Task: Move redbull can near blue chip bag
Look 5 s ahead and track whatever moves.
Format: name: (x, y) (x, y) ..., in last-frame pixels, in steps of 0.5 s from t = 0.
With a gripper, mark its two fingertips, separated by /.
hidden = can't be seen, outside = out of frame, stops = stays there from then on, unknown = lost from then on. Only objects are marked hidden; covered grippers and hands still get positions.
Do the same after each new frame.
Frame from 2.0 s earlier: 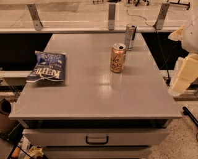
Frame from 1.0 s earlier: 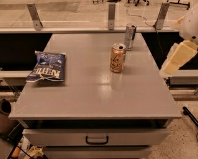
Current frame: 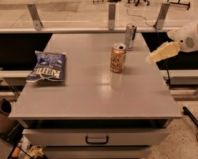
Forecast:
gripper with yellow fingers: (148, 60)/(168, 34) (144, 57)/(166, 36) (144, 55)/(168, 36) (143, 51)/(170, 34) (140, 47)/(165, 30) (136, 43)/(158, 25) (131, 40)/(152, 22) (127, 39)/(146, 22) (124, 38)/(142, 23) (123, 37)/(138, 24) (122, 35)/(133, 26)

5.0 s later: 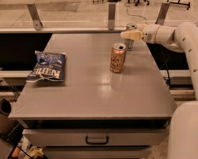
silver Red Bull can: (130, 37) (130, 37) (129, 37) (129, 37) (130, 33) (132, 26) (131, 19) (125, 18) (119, 20) (113, 23) (108, 26)
gripper with yellow fingers: (122, 35)/(133, 26) (122, 33)/(128, 27) (122, 32)/(126, 28) (122, 32)/(126, 27) (124, 27)/(128, 23) (125, 21)/(129, 16) (124, 12)/(128, 7) (117, 11)/(121, 6) (110, 14)/(115, 8) (105, 17)/(110, 12) (99, 21)/(105, 14)

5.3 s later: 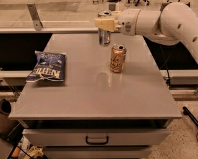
silver Red Bull can: (105, 28) (97, 33) (88, 38) (86, 46) (86, 54) (86, 62) (81, 65) (78, 64) (77, 65) stops
gripper with yellow fingers: (96, 23)/(101, 16) (87, 28)/(93, 22) (78, 34)/(84, 27) (76, 42)/(82, 35) (77, 50)/(82, 44) (77, 58)/(83, 51) (71, 61)/(77, 54) (67, 61)/(73, 54) (66, 62)/(72, 54) stops

